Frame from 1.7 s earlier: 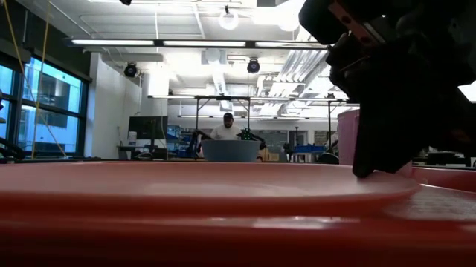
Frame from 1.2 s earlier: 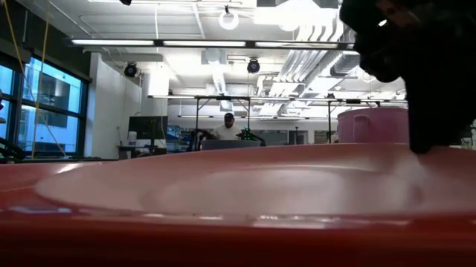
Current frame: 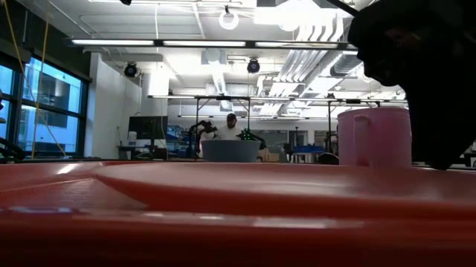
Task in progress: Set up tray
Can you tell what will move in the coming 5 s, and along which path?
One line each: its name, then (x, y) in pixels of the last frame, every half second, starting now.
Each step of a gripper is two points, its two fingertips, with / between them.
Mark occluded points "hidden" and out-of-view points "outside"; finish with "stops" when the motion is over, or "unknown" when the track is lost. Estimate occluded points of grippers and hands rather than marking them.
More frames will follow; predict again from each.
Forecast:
gray bowl: (231, 153) (231, 153) (231, 153) (231, 153) (231, 153) (231, 153) (231, 153) (231, 153) (232, 152) (233, 149) (239, 136)
robot's right gripper: (417, 150)/(430, 155) (353, 27)/(376, 61) outside (277, 14)/(284, 28) (249, 29)/(256, 40) (250, 61)/(253, 67) (242, 103)/(244, 109) (237, 123)/(239, 129) (234, 133)/(236, 137) (238, 149)/(241, 152) (230, 118)/(230, 118)

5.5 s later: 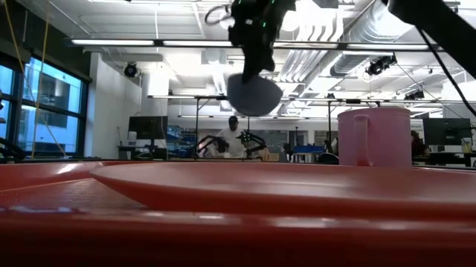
red plate: (302, 190) (302, 190) (302, 190) (302, 190) (302, 190) (302, 190) (301, 191) (295, 191) (273, 190) stops
gray bowl: (254, 95) (249, 27) (284, 13) (318, 0) (381, 31) (360, 77) (350, 88) (339, 96) (325, 99) (332, 120) (328, 117)
robot's right gripper: (247, 76)/(247, 76) outside outside outside outside outside outside (286, 27)/(286, 28) (267, 4)/(270, 17) outside/(248, 18) outside

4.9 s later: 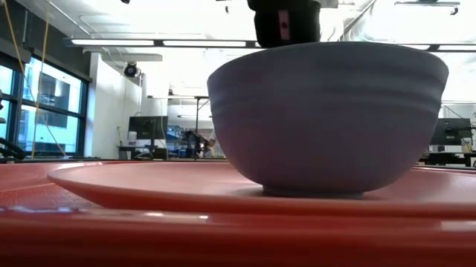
robot's left gripper: outside outside (160, 0)/outside (162, 29)/(155, 25) (177, 103)/(163, 108) (181, 133)/(170, 135) (185, 157)/(175, 159) (195, 159)/(185, 159) (206, 155)/(197, 154) (224, 149)/(217, 146) (220, 157)/(212, 152)
robot's right gripper: outside outside outside outside (393, 22)/(397, 31) (404, 22)/(407, 33) (400, 16)/(403, 28) (395, 11)/(398, 24) stops

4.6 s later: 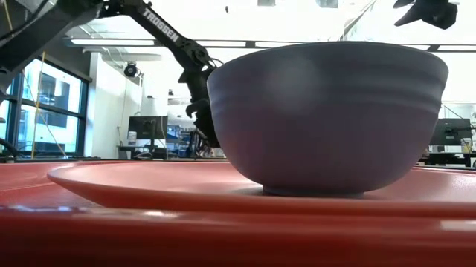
folded green cloth napkin: hidden hidden hidden hidden hidden hidden hidden (210, 102) (167, 53) (145, 43) (120, 40)
robot's left gripper: (227, 149)/(219, 145) (219, 160)/(211, 154) (220, 164)/(214, 159) (219, 169)/(214, 162) (217, 168)/(216, 166) (217, 159)/(217, 159) (223, 125)/(223, 125) (218, 69)/(218, 69) (171, 22)/(171, 22) outside outside
robot's right gripper: (396, 11)/(398, 23) (395, 8)/(396, 21) (393, 9)/(395, 22) (389, 8)/(391, 22) (387, 4)/(388, 18) (387, 5)/(388, 18) (387, 5)/(388, 18) (387, 5)/(388, 18) (390, 2)/(389, 16) outside/(390, 13) outside/(391, 12)

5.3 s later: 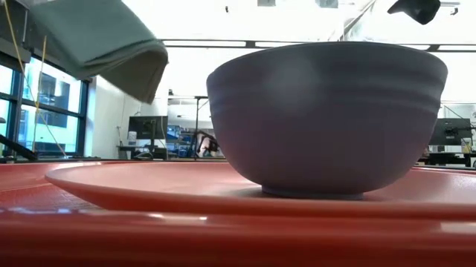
red plate: (271, 188) (271, 188) (271, 188) (271, 188) (271, 188) (271, 188) (305, 190) (328, 190) (345, 190) stops
gray bowl: (326, 117) (326, 117) (326, 117) (326, 117) (326, 117) (326, 117) (352, 119) (377, 119) (398, 118) (405, 118) (405, 118)
folded green cloth napkin: (103, 45) (97, 89) (59, 115) (36, 143) (28, 162) (22, 169) (45, 182) (65, 178) (73, 181) (66, 188) (64, 187)
robot's left gripper: outside (117, 27)/(117, 27) (66, 64)/(66, 64) (49, 93)/(49, 93) (71, 134)/(72, 133) (50, 142)/(50, 141) (77, 179)/(77, 179) (113, 169)/(114, 169) (122, 160)/(122, 160) (33, 174)/(33, 174) (48, 171)/(55, 166)
robot's right gripper: outside/(392, 11) outside/(395, 7) outside/(399, 2) outside outside outside outside outside outside outside outside

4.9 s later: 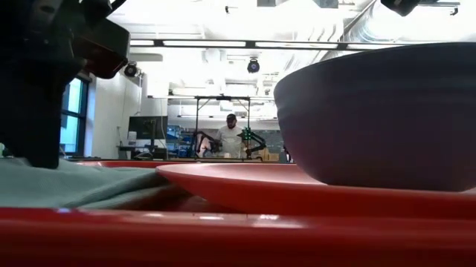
robot's left gripper: (45, 171)/(52, 167) (67, 139)/(77, 132) (108, 139)/(115, 137) (153, 144)/(161, 142) (137, 148)/(151, 144) (119, 162)/(139, 158) (124, 172)/(129, 171) (121, 172)/(122, 172) (107, 172)/(108, 172) (112, 163)/(119, 163) (172, 66)/(180, 60)

